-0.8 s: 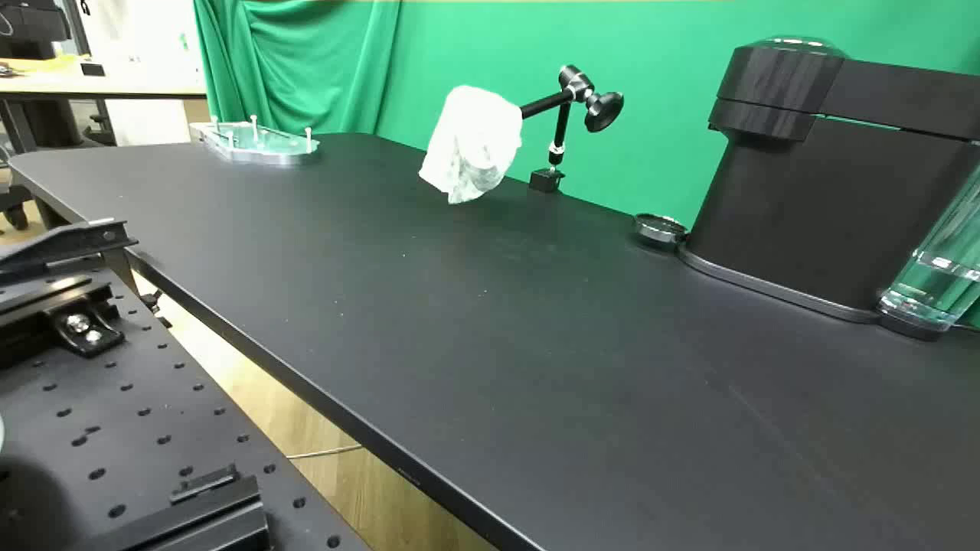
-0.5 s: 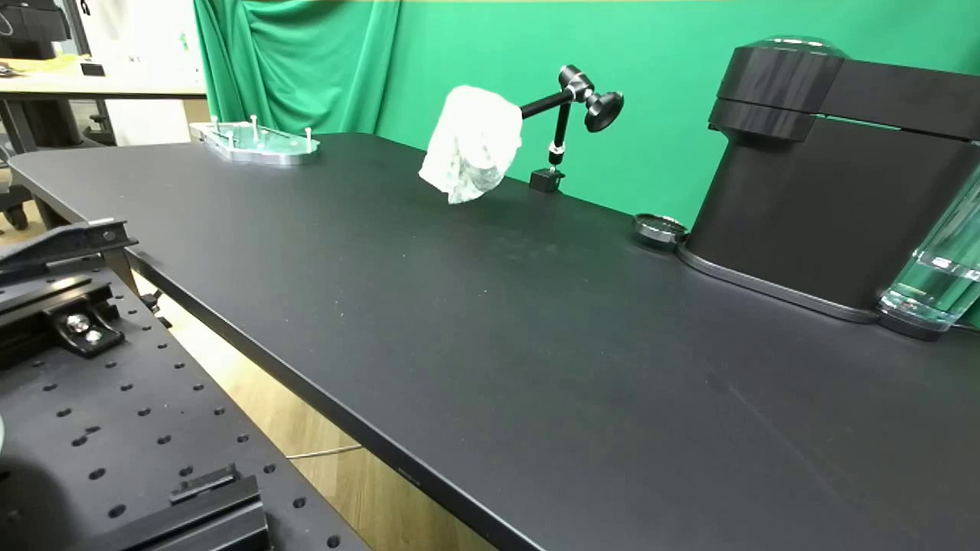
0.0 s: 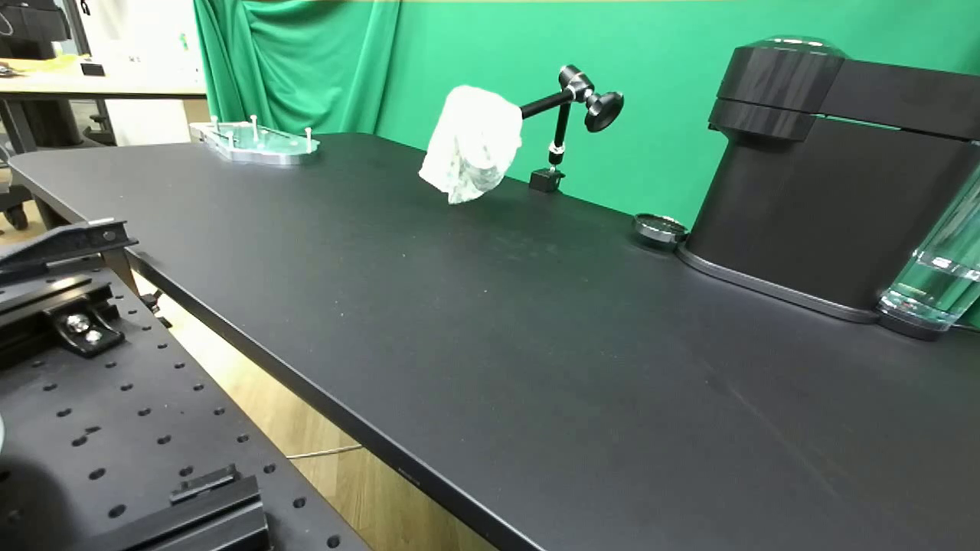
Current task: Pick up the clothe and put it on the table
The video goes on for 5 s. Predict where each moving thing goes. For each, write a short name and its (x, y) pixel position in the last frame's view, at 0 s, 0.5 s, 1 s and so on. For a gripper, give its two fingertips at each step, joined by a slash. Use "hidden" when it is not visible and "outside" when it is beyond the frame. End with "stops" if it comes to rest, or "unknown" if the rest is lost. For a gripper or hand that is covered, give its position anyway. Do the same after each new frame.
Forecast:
white cloth: (472, 144) (472, 144) (472, 144) (472, 144) (472, 144) (472, 144) (472, 144) (472, 144) (471, 144) (469, 143) (451, 136)
gripper: outside outside outside (503, 19)/(441, 10) (503, 32)/(446, 24) (510, 73)/(463, 66) (512, 84)/(469, 76) (511, 94)/(471, 85) (500, 108)/(481, 103) (489, 106)/(487, 105) (466, 98)/(464, 97)

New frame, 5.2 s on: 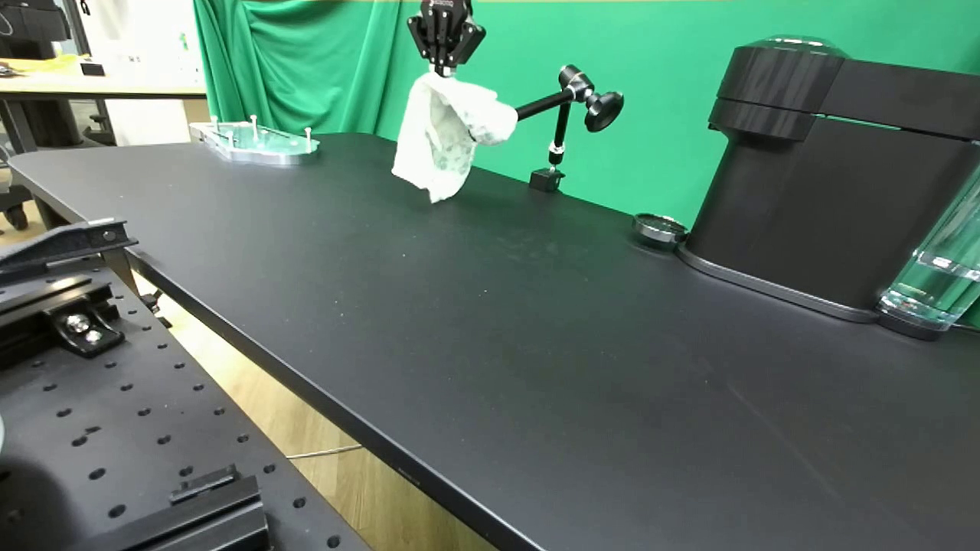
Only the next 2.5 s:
white cloth: (444, 133) (406, 133) (367, 156) (345, 181) stops
gripper: (443, 95)/(441, 94) (398, 98)/(396, 97) (368, 114)/(366, 113) (376, 121)/(345, 114) (389, 118)/(331, 106) (412, 80)/(355, 81)

